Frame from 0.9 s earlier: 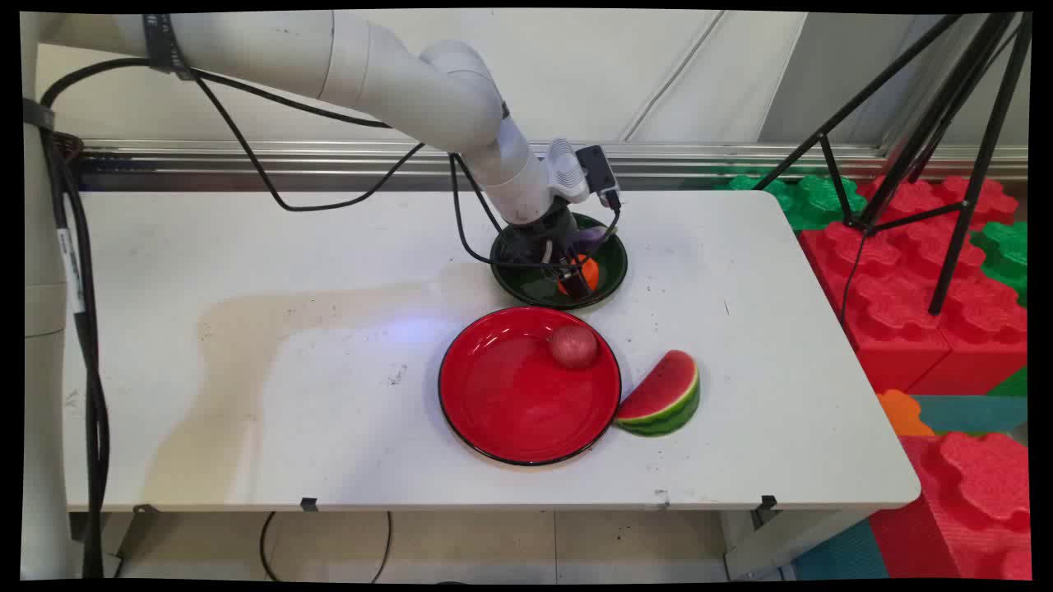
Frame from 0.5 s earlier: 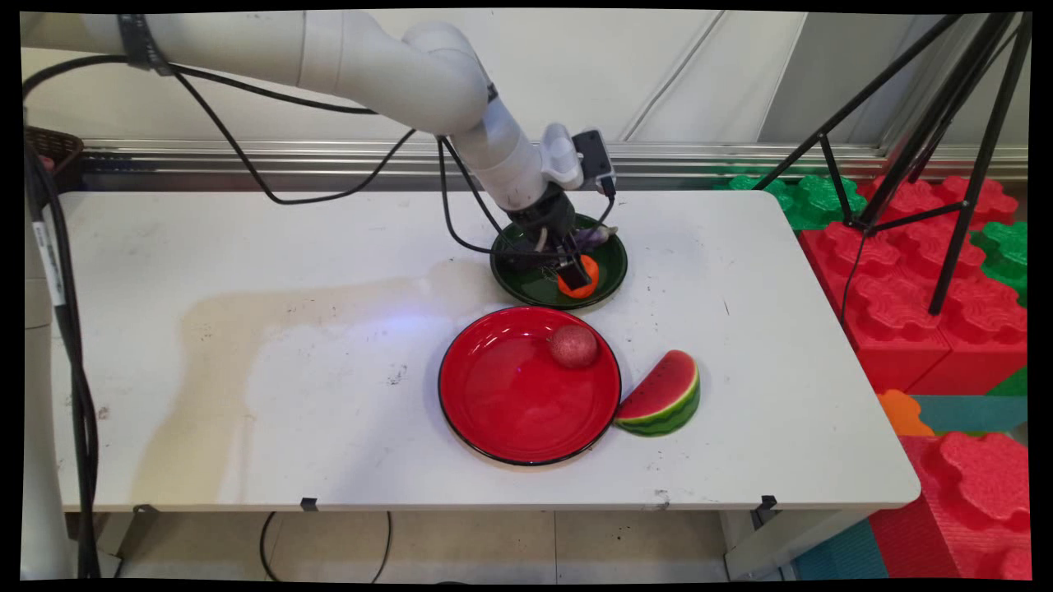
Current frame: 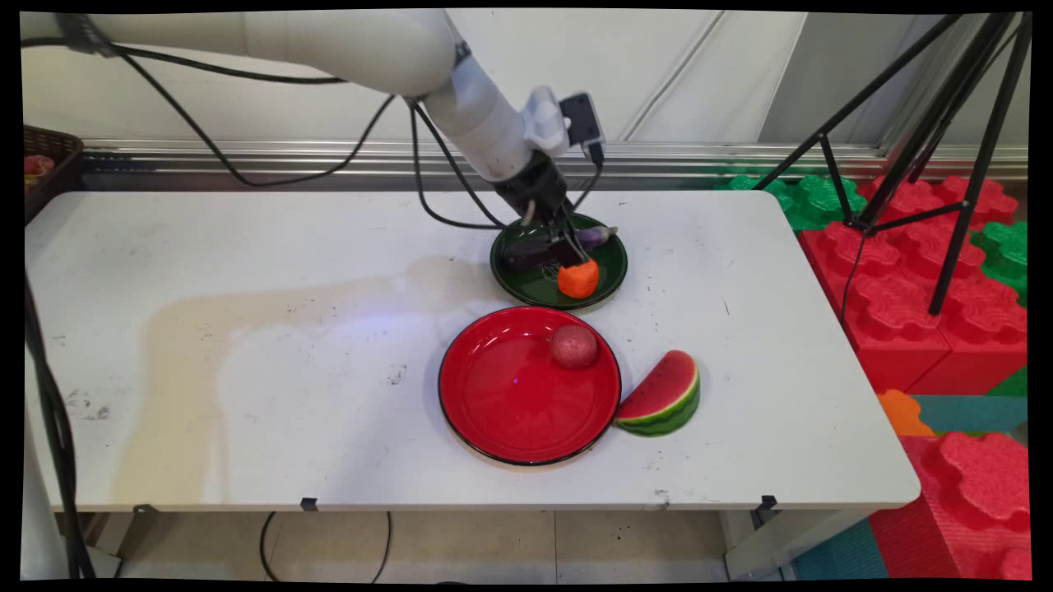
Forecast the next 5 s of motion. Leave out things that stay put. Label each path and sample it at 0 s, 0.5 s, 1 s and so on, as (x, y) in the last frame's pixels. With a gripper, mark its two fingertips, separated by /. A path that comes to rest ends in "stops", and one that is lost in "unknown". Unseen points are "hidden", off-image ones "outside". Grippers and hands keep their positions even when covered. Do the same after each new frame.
purple eggplant: (556, 248) (556, 248) (556, 248) (556, 248) (556, 248) (556, 248) (555, 246) (551, 231) (518, 202) (465, 190) (405, 210)
black robot gripper: (569, 265)/(571, 245) (554, 228)/(559, 214) (544, 204)/(553, 195) (552, 214)/(556, 203) (557, 238)/(557, 221) (558, 254)/(557, 235) (555, 253)/(553, 235) (551, 236)/(551, 219) (519, 208)/(522, 191) (466, 198)/(472, 181) (401, 221)/(411, 202)

